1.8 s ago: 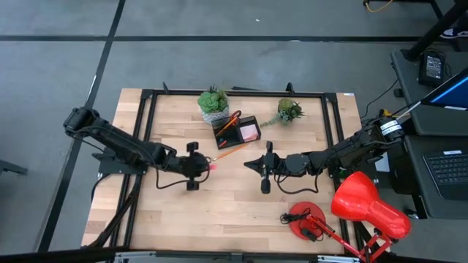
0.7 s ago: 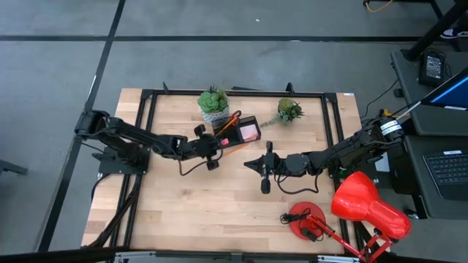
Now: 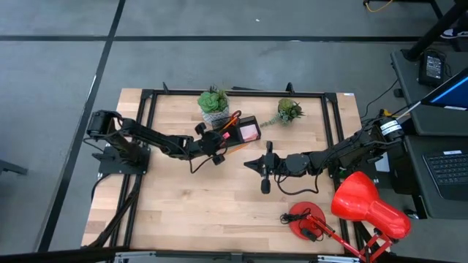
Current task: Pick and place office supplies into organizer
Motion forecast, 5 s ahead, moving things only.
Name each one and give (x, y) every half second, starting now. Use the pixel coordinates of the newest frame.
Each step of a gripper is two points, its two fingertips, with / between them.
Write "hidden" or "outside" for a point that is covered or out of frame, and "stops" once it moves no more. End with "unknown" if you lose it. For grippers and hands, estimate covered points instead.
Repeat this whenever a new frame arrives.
robot's left gripper: (223, 137)/(224, 139) (222, 137)/(224, 139) (223, 138)/(225, 141) (232, 135)/(234, 140) (222, 140)/(222, 144) (209, 150)/(209, 150) (205, 152)/(205, 152) stops
robot's right gripper: (244, 165)/(244, 164) (244, 165)/(244, 164) (244, 165)/(244, 164) (244, 165)/(244, 165) (245, 166)/(245, 166) (246, 172)/(246, 171) (261, 182)/(261, 182) (272, 196)/(272, 190) (283, 200)/(284, 192) (284, 201)/(284, 193) (285, 204)/(284, 196)

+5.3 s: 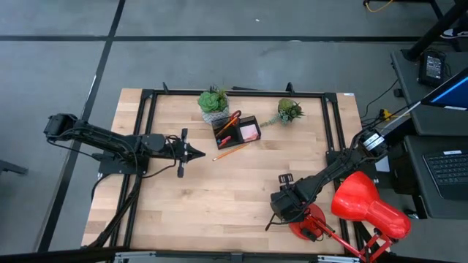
robot's right gripper: (285, 204)/(284, 197) (285, 204)/(285, 199) (285, 203)/(285, 200) (272, 199)/(273, 196) (249, 182)/(250, 179) (237, 156)/(239, 153) (231, 144)/(233, 142) (229, 144)/(230, 142) (229, 140)/(231, 138) (229, 140)/(231, 138) (227, 139)/(230, 133)

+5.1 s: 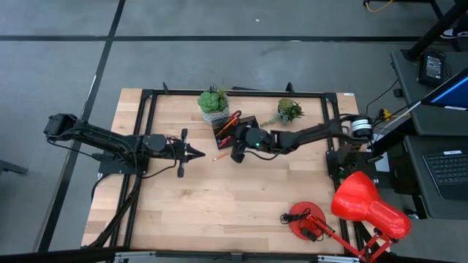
robot's left gripper: (205, 155)/(205, 155) (205, 155)/(205, 155) (213, 157)/(213, 157) (221, 159)/(221, 159) (226, 160)/(226, 165) (226, 151)/(228, 157) (224, 151)/(226, 156) (223, 152)/(225, 158) (223, 154)/(225, 158) (220, 159)/(220, 159) (212, 165)/(213, 166)
robot's right gripper: (227, 139)/(231, 133) (242, 150)/(242, 149) (253, 160)/(253, 159) (263, 155)/(263, 155) stops

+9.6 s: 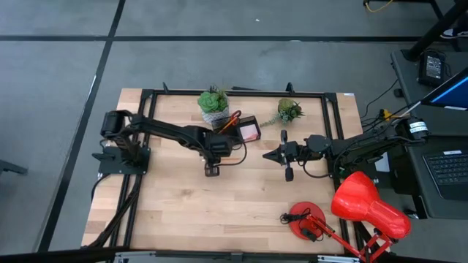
orange pencil: (220, 152) (222, 143) (226, 161) (236, 179) (243, 186) stops
robot's left gripper: (219, 159)/(219, 160) (223, 140)/(223, 141) (222, 121)/(222, 121) (220, 131)/(220, 131) (223, 153)/(223, 153) (221, 165)/(221, 165) (221, 163)/(221, 163) (208, 158)/(208, 158) (205, 161)/(205, 161) stops
robot's right gripper: (263, 157)/(263, 156) (263, 157)/(263, 156) (263, 157)/(263, 156) (263, 157)/(263, 156) (263, 158)/(263, 157) (263, 159)/(263, 159) (255, 169)/(255, 169) (247, 181)/(246, 179) (245, 193)/(243, 186) (247, 188)/(245, 181) (247, 188)/(244, 181)

